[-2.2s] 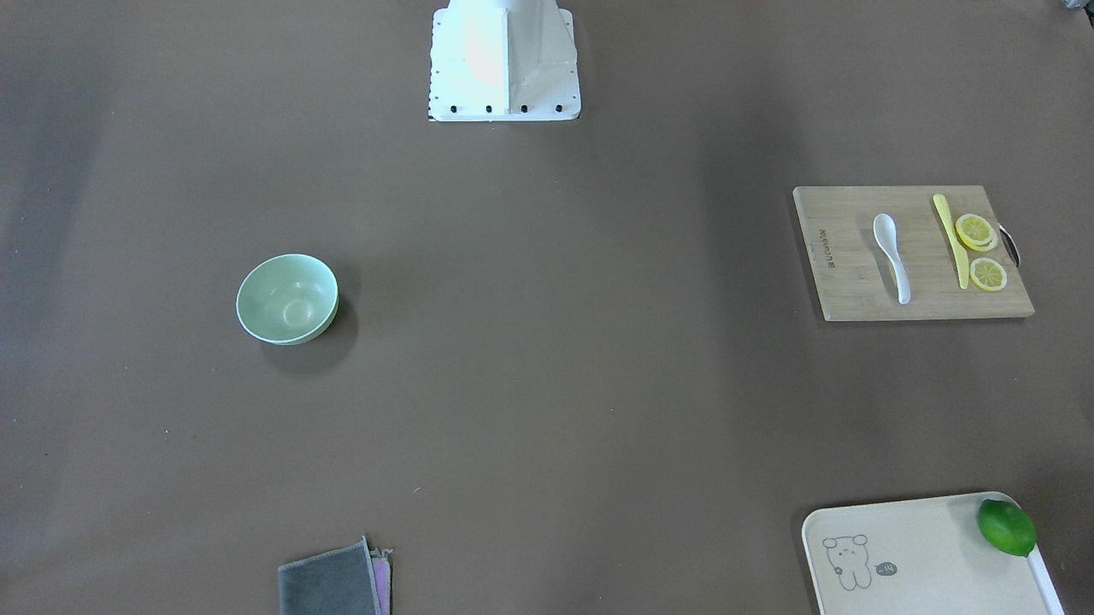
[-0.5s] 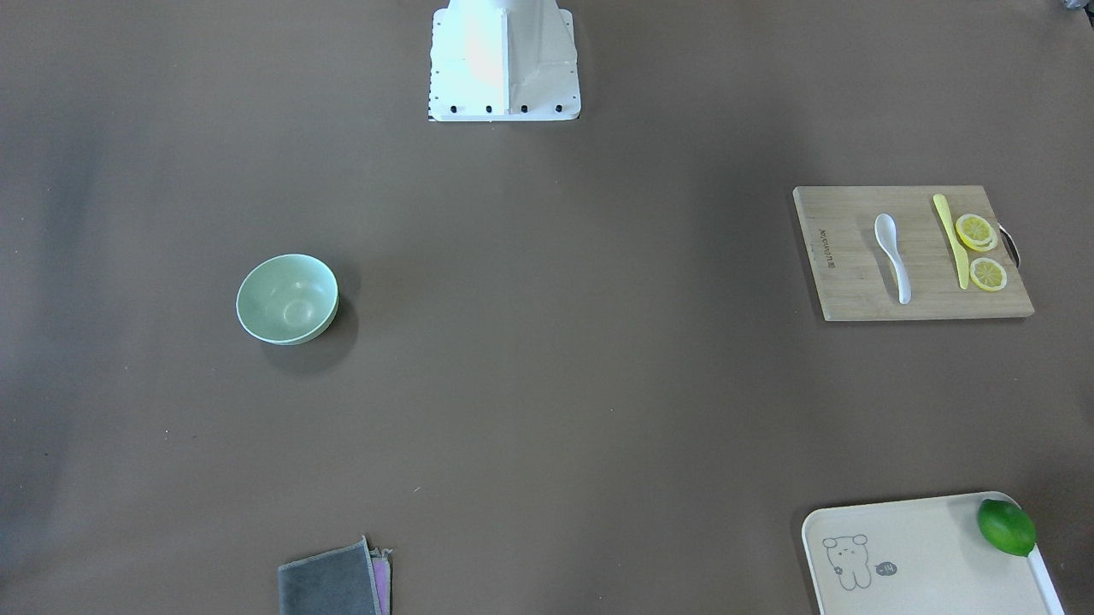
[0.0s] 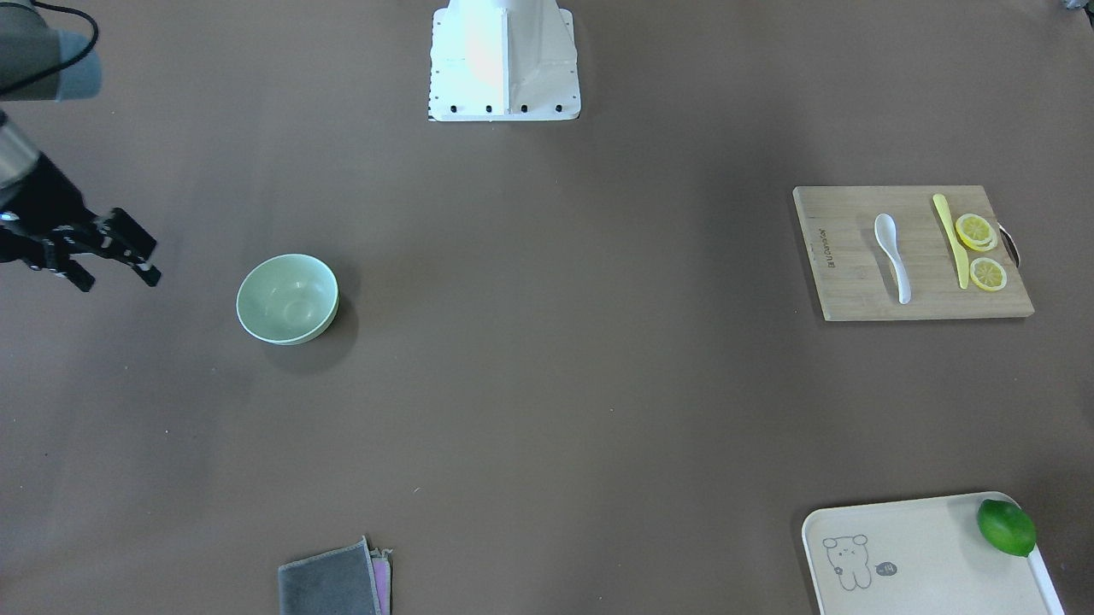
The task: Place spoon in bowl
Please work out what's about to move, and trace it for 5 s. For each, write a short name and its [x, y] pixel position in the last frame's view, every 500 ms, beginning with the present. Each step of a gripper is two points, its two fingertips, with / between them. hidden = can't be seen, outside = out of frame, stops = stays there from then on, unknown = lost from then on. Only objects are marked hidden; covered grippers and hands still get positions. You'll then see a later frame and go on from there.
pale green bowl: [287, 299] [314, 295] [340, 291] [409, 286] [515, 282] [535, 290] stops
robot's left gripper: outside outside outside outside outside outside outside/[1056, 208] [1031, 239]/[978, 238] [958, 260]/[916, 262] [925, 276]/[898, 277] [914, 276]/[889, 276]
robot's right gripper: [181, 286]/[120, 289] [298, 294]/[247, 293] [306, 298]/[286, 297] [375, 291]/[372, 291] [493, 283]/[490, 283] [523, 297]/[485, 292] [407, 326]/[338, 325] [136, 312]/[57, 326] outside outside outside

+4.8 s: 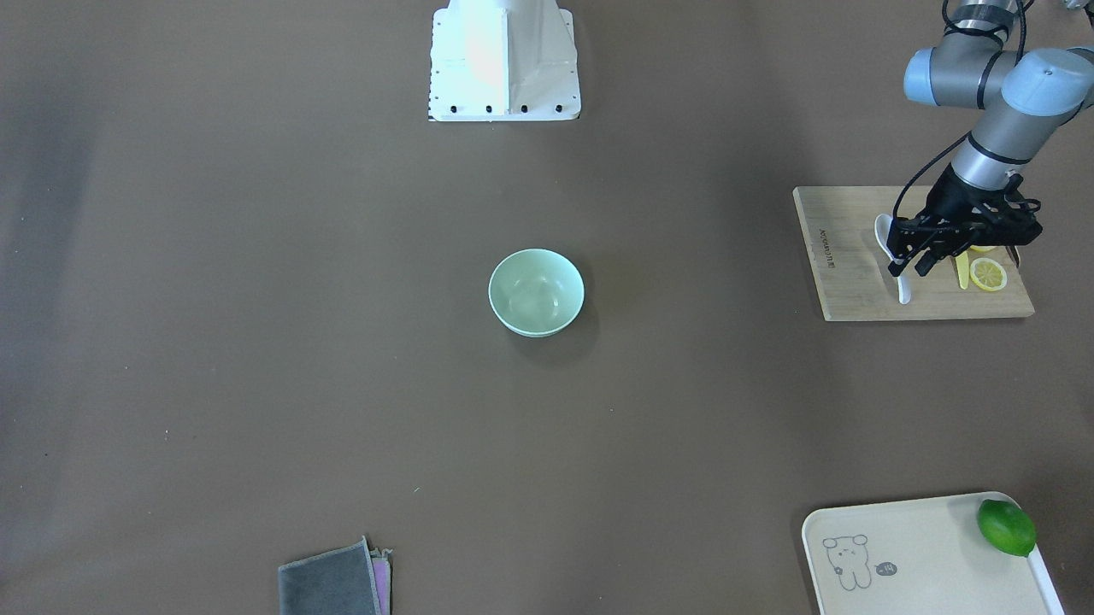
white spoon: [891, 253] [886, 255] [873, 259] [768, 286] [619, 289] [580, 298] [556, 308] [542, 314] stops
robot's left gripper: [918, 276]/[892, 276] [910, 278]/[889, 277] [886, 279]/[878, 279] [796, 308]/[788, 308] [623, 312]/[614, 313] [555, 311]/[546, 312] [571, 301]/[530, 307] [680, 270]/[619, 277] [958, 242]/[880, 240] outside outside

